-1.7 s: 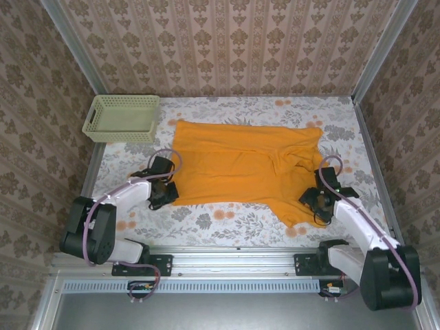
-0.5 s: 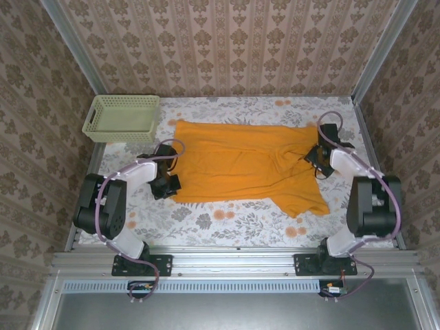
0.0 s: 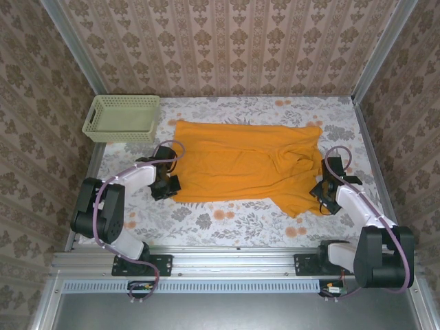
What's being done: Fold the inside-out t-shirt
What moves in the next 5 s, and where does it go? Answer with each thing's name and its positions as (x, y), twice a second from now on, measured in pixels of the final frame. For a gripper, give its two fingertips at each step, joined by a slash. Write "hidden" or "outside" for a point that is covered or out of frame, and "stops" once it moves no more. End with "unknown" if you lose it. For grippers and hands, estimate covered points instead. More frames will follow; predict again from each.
orange t-shirt: (251, 166) (251, 166) (252, 163) (254, 159) (252, 153) (248, 148) stops
left gripper: (173, 196)/(175, 194) (174, 196)/(176, 194) (175, 190)/(177, 188) (176, 181)/(178, 179) (177, 166)/(179, 164) (180, 146)/(182, 144) (177, 146)/(184, 141) (181, 153)/(192, 147) (183, 161)/(196, 155) (182, 164)/(194, 158) (183, 164)/(193, 159)
right gripper: (316, 199)/(311, 193) (315, 199)/(312, 196) (318, 192)/(316, 189) (324, 179)/(321, 176) (319, 157)/(317, 154) (309, 129)/(306, 126) (304, 133)/(298, 129) (291, 148)/(282, 144) (281, 147)/(271, 144) (277, 150)/(268, 148) (283, 153)/(274, 151)

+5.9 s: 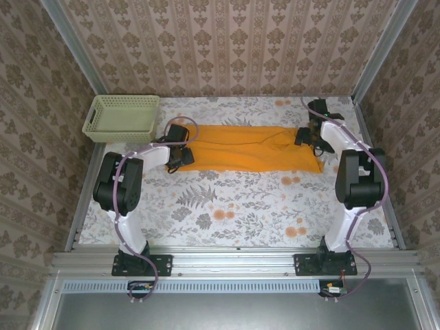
orange t-shirt: (245, 148) (244, 149) (241, 149) (249, 160) (245, 162) (241, 164) (237, 166) (235, 167) stops
left gripper: (184, 165)/(191, 161) (186, 166)/(190, 164) (186, 168)/(189, 166) (195, 179)/(197, 177) (197, 179)/(200, 177) (200, 179)/(202, 177) (202, 179)/(204, 177) (200, 182)/(203, 179) (206, 177)/(208, 172) (231, 165)/(234, 158) (238, 166)/(243, 161)
right gripper: (305, 147)/(296, 143) (296, 148)/(286, 145) (292, 146)/(289, 144) (302, 156)/(299, 153) (281, 154)/(278, 152) (260, 152)/(257, 151) (239, 151)/(236, 149) (225, 155)/(220, 154) (239, 155)/(232, 151) (270, 161)/(265, 153) (271, 171)/(267, 165)

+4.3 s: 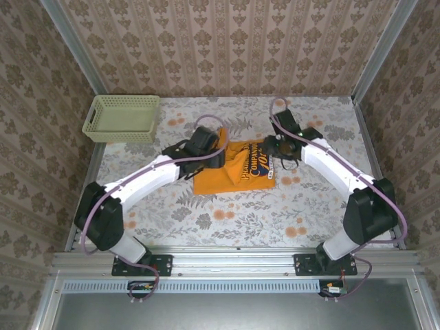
orange t-shirt: (233, 166) (233, 167) (233, 167) (233, 167) (233, 167) (233, 167) (230, 169) (228, 170) (233, 172) (236, 174) (236, 178)
left gripper: (221, 166)/(223, 159) (245, 163)/(250, 156) (227, 171)/(231, 168) (198, 195)/(203, 190) (206, 178)/(210, 173) (210, 165)/(214, 161) (201, 177)/(205, 173) (199, 182)/(202, 178) (204, 170)/(209, 167) (206, 173)/(211, 169) (206, 181)/(210, 176)
right gripper: (267, 154)/(263, 145) (273, 171)/(269, 164) (268, 172)/(264, 166) (267, 170)/(263, 164) (265, 168)/(261, 162) (263, 166)/(259, 161) (262, 165)/(258, 161) (258, 178)/(255, 174) (256, 199)/(252, 195) (248, 178)/(243, 173) (243, 153)/(238, 149)

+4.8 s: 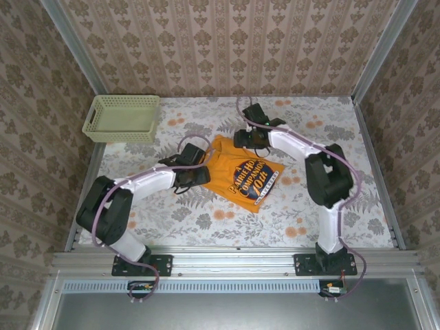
orange t-shirt: (236, 174) (236, 185) (236, 196) (236, 201) (236, 201) (238, 201) (235, 203) (233, 199) (232, 185) (232, 171) (232, 164)
left gripper: (204, 183)/(208, 178) (210, 177)/(214, 172) (216, 171)/(219, 166) (218, 169)/(221, 164) (219, 169)/(221, 165) (221, 168)/(223, 166) (219, 171)/(221, 168) (216, 174)/(218, 171) (213, 175)/(215, 172) (211, 177)/(213, 174) (209, 176)/(210, 173)
right gripper: (240, 148)/(234, 144) (248, 161)/(243, 156) (255, 174)/(252, 169) (259, 178)/(256, 173) (259, 176)/(257, 173) (261, 176)/(259, 173) (257, 178)/(255, 175) (255, 177)/(253, 174) (257, 173)/(256, 170) (259, 169)/(258, 166) (259, 165)/(258, 162)

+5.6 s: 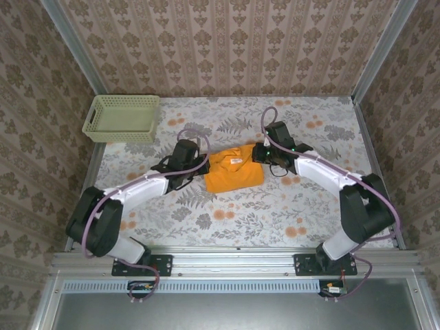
orange t-shirt: (234, 169) (234, 168) (234, 168) (234, 168) (234, 167) (234, 167) (240, 161) (259, 147) (283, 126) (292, 115) (294, 114)
left gripper: (207, 169)/(208, 166) (206, 168)/(208, 165) (206, 167)/(209, 162) (198, 165)/(199, 155) (210, 170)/(212, 161) (195, 177)/(197, 165) (182, 183)/(183, 168) (178, 185)/(178, 169) (174, 186)/(176, 169) (166, 182)/(173, 166) (155, 173)/(168, 157)
right gripper: (254, 158)/(253, 155) (254, 162)/(252, 159) (255, 162)/(252, 156) (258, 157)/(255, 147) (247, 173)/(243, 162) (235, 181)/(231, 170) (231, 177)/(227, 166) (248, 159)/(245, 149) (272, 136)/(269, 127) (281, 127)/(278, 117) (283, 129)/(280, 118)

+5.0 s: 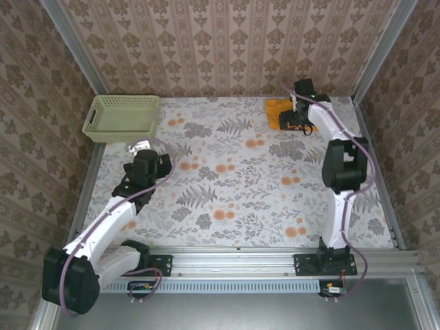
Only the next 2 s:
left gripper: (155, 173)/(168, 157) (120, 165)/(157, 159) (124, 161)/(158, 158) stops
right gripper: (283, 129)/(280, 118) (288, 149)/(311, 144) (292, 156)/(327, 154) (293, 152)/(326, 151) (293, 152)/(326, 151)

